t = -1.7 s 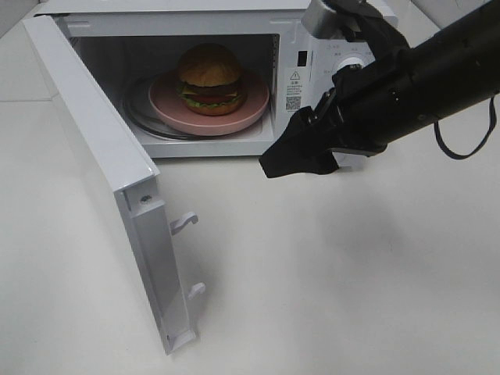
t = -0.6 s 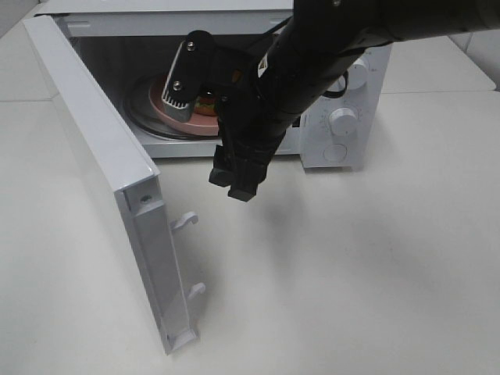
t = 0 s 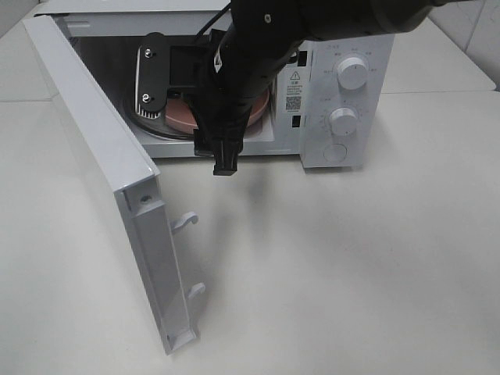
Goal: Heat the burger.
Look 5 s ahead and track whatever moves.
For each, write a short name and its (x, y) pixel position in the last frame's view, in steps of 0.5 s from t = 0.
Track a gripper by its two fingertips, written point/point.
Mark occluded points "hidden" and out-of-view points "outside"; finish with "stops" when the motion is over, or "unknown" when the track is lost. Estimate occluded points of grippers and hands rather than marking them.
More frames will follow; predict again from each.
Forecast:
pink plate: (209, 102) (209, 102) (209, 102) (209, 102) (209, 102) (209, 102) (209, 102) (210, 102) (210, 103) (209, 109) (209, 113)
burger: (210, 80) (210, 80) (210, 80) (210, 80) (210, 80) (210, 80) (211, 80) (212, 81) (212, 82) (209, 88) (205, 91)
right gripper: (205, 142)/(212, 90) (206, 136)/(212, 86) (207, 130)/(211, 82) (209, 137)/(211, 97) (212, 138)/(214, 103) (213, 140)/(214, 110) (215, 138)/(215, 115) (217, 133)/(217, 118) (220, 131)/(219, 121) (224, 136)/(222, 127) (233, 140)/(230, 130)

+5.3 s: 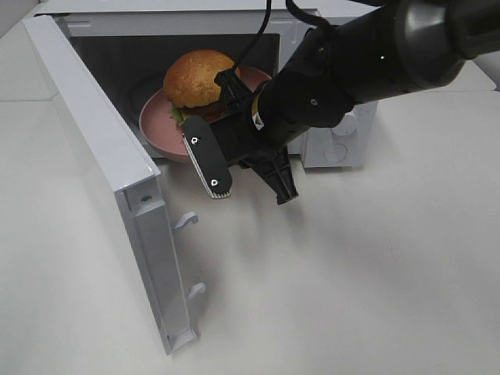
pink plate: (209, 115) (231, 134) (277, 156) (341, 202) (400, 216) (466, 205) (459, 209) (457, 211) (455, 212) stops
burger: (203, 91) (221, 112) (268, 134) (332, 177) (395, 191) (475, 185) (467, 189) (464, 191) (462, 194) stops
right gripper: (241, 141)/(237, 132) (273, 159)/(268, 150) (327, 186)/(323, 176) (396, 235)/(392, 224) (444, 251)/(442, 240) (498, 239)/(498, 229) (473, 244)/(477, 234) (468, 233)/(464, 216) (462, 221)/(451, 198) (458, 213)/(441, 184) outside

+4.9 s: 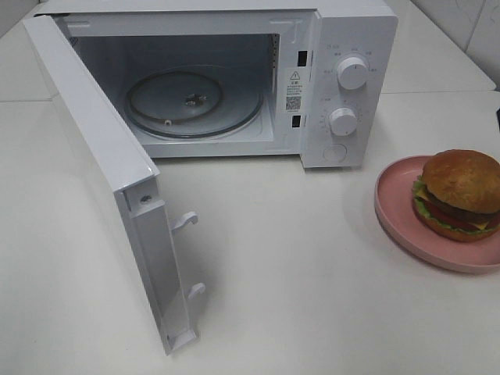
white microwave door: (109, 173) (109, 173) (109, 173) (109, 173) (109, 173) (130, 163) (164, 145) (180, 102) (180, 96) stops
left gripper: outside outside outside outside outside outside (112, 127)/(125, 165) (158, 107)/(176, 137) (208, 102)/(226, 131) (257, 99)/(278, 127) (243, 104)/(269, 116)

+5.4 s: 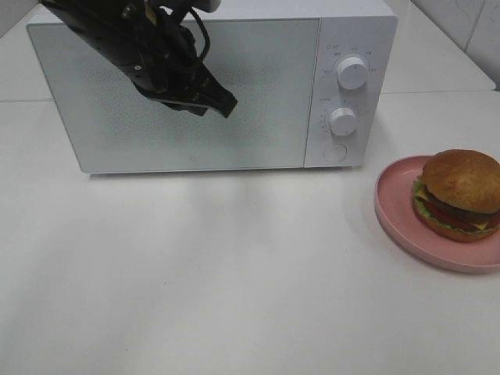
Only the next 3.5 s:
left gripper: (203, 112)/(233, 107) (88, 73)/(113, 43) outside outside outside outside outside outside

